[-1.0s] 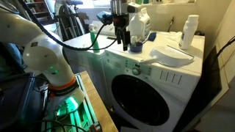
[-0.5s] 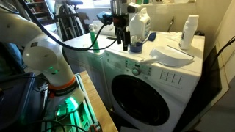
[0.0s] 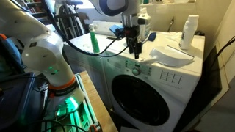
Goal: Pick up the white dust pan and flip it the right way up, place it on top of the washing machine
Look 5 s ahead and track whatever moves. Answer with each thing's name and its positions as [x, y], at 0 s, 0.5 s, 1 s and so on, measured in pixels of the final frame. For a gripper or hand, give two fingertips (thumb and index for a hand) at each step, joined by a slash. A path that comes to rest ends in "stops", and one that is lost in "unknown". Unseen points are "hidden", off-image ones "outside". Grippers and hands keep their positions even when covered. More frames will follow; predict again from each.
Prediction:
white dust pan: [170, 57] [170, 57] [171, 58] [173, 58] [175, 49] [182, 36] [190, 24] [189, 24] [186, 28] [179, 38] [176, 40]
human hand: outside outside outside outside outside outside outside outside outside [9, 52]/[12, 55] [21, 54]/[28, 56]
gripper: [137, 59]/[131, 54] [144, 64]/[139, 60] [145, 66]/[142, 64] [145, 61]/[142, 59] [146, 46]/[141, 47] [154, 20]/[149, 25] [161, 3]/[157, 9] [164, 0]/[161, 6] outside/[165, 2] [166, 7]/[162, 11] [159, 14]/[155, 18]

